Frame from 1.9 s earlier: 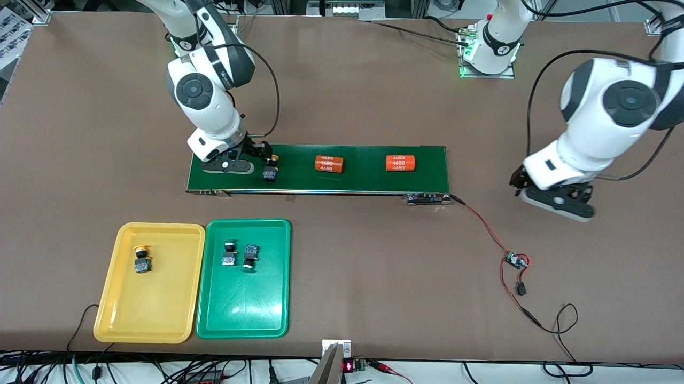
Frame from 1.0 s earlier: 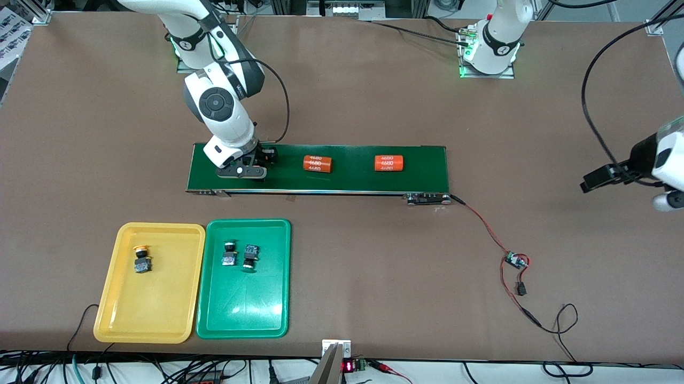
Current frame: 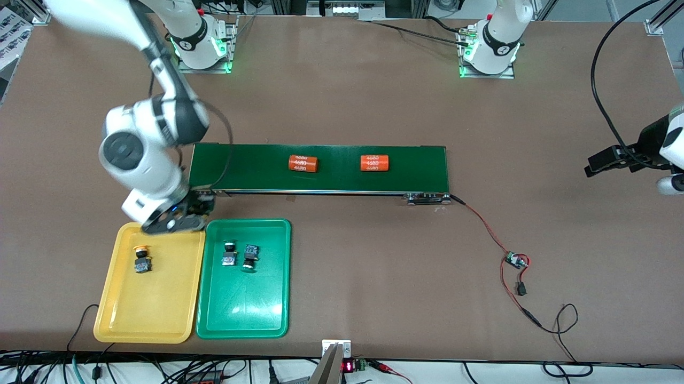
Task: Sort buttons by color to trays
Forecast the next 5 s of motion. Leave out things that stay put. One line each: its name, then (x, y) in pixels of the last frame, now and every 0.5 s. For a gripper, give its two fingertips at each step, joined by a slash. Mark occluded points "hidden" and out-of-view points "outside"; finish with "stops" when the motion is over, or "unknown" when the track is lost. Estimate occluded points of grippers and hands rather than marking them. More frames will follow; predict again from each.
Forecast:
orange cylinder: (303, 164) (297, 164) (290, 163) (284, 163) (277, 163) (270, 163) (263, 163) (257, 163) (251, 162) (244, 162) (237, 162)
orange cylinder: (374, 163) (368, 163) (362, 163) (355, 162) (348, 162) (341, 162) (335, 162) (329, 162) (321, 162) (315, 162) (308, 162)
robot's left gripper: (588, 173)/(628, 168) (595, 165)/(637, 161) (597, 154)/(640, 153) (590, 153)/(632, 151) (591, 153)/(634, 151) stops
robot's right gripper: (191, 215)/(205, 214) (175, 244)/(188, 241) (161, 251)/(175, 247) (151, 256)/(183, 248) (124, 213)/(160, 207) (91, 158)/(133, 153) (83, 139)/(127, 135) (88, 140)/(130, 136) (84, 141)/(127, 137) stops

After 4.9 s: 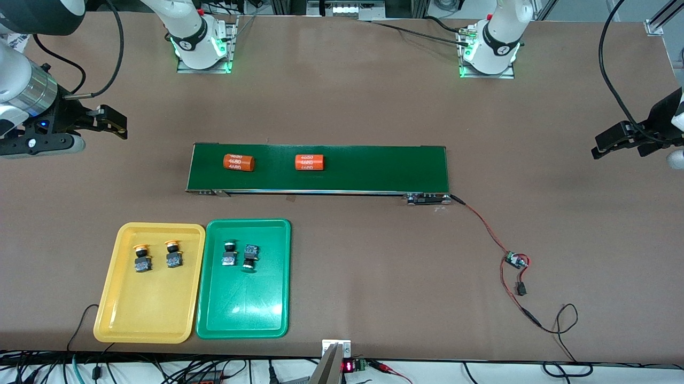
orange cylinder: (238, 162) (233, 162) (226, 162) (219, 162) (213, 162) (208, 162) (201, 162) (195, 160) (190, 159) (186, 160) (182, 161)
orange cylinder: (309, 162) (303, 162) (296, 162) (290, 162) (284, 162) (278, 162) (271, 162) (265, 161) (259, 161) (253, 161) (246, 161)
robot's right gripper: (81, 140)/(124, 136) (85, 141)/(127, 137) (94, 142)/(135, 138) stops

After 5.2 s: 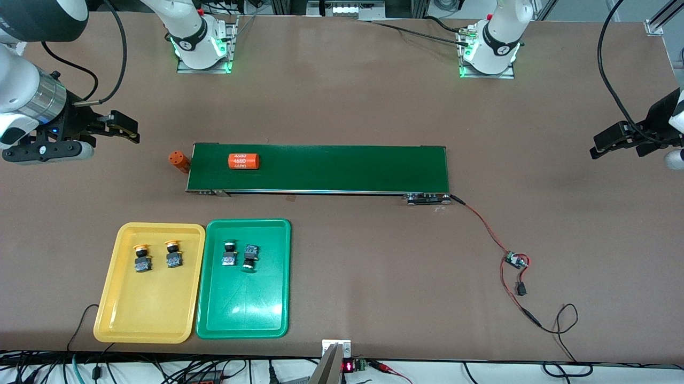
orange cylinder: (244, 161) (237, 161) (231, 161) (225, 161) (219, 161) (213, 160) (207, 160) (201, 160) (196, 160) (188, 160) (174, 174)

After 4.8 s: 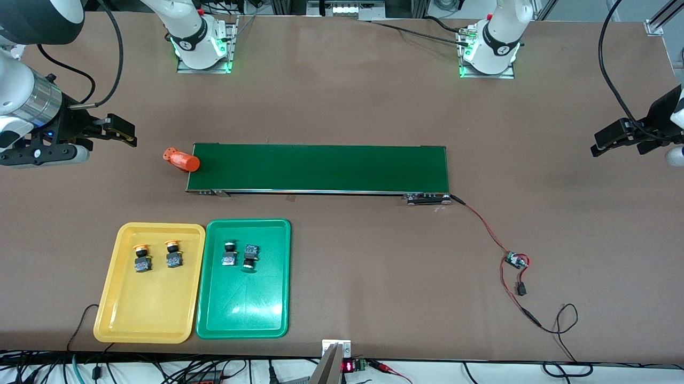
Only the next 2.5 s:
orange cylinder: (180, 160) (170, 151) (171, 143) (175, 136) stops
orange cylinder: (183, 160) (164, 193) (135, 207) (110, 216) (94, 222) (82, 226)

